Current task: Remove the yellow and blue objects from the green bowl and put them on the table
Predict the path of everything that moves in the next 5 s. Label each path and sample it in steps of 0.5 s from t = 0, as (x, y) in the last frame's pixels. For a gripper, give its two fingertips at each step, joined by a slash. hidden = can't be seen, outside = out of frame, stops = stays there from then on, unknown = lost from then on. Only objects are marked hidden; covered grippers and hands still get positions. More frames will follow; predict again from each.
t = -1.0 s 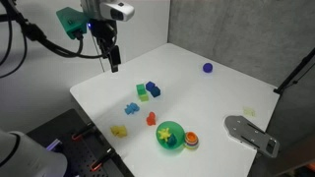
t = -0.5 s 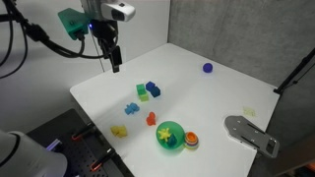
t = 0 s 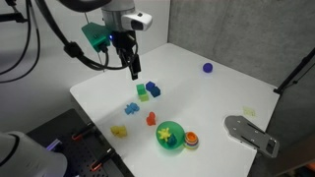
gripper: (134, 80)/(125, 68) (152, 93)/(140, 82) (170, 110)/(157, 100) (181, 125)/(168, 114) (182, 126)/(170, 115) (177, 135)/(167, 122) (175, 138)/(165, 125) (172, 141)/(164, 127) (170, 142)/(163, 128) (169, 142)/(164, 131) (169, 140)/(165, 132)

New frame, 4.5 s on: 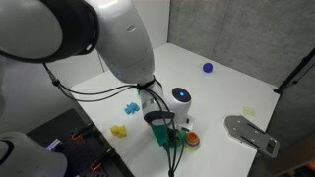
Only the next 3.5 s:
dark teal toy: hidden hidden hidden (178, 119) (172, 112) (166, 115) stops
gripper: (169, 142)/(164, 131) (169, 140)/(165, 131) (170, 132)/(166, 126) (172, 117)/(168, 111) (165, 106)/(159, 99) (163, 107)/(154, 96) (162, 104)/(151, 94) (157, 94)/(146, 85)

